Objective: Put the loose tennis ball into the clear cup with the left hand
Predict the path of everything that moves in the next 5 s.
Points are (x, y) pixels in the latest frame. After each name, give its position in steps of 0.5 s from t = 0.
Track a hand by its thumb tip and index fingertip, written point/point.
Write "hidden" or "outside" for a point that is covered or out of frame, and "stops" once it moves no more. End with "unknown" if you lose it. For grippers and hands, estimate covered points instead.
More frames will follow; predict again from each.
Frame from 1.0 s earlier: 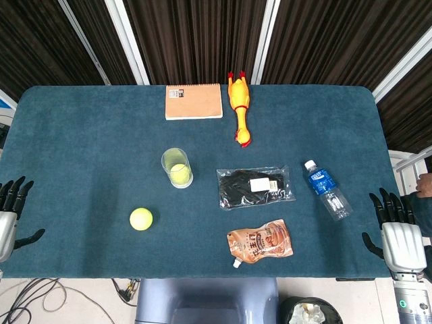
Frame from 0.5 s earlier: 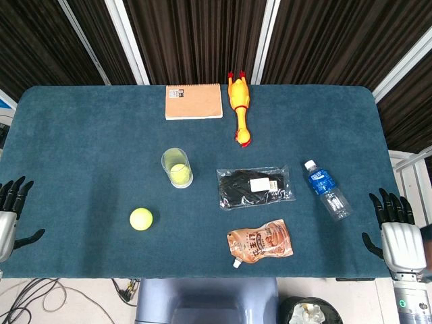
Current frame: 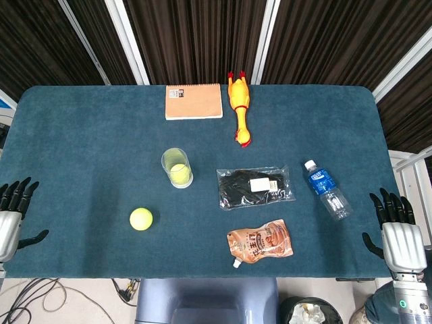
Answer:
yellow tennis ball: (141, 219) (141, 219) (141, 219) (141, 219) (140, 219) (135, 207) (141, 172) (173, 157) (178, 162) (175, 165) (175, 165)
left robot hand: (48, 231)/(38, 182) (72, 231)/(74, 183) (114, 235)/(130, 192) (138, 237)/(160, 200) (141, 233)/(158, 209) (140, 219)/(149, 198) (148, 183)/(152, 162) (178, 170)/(186, 147) (183, 173)/(193, 149) (180, 176)/(194, 146) (157, 173)/(167, 139)

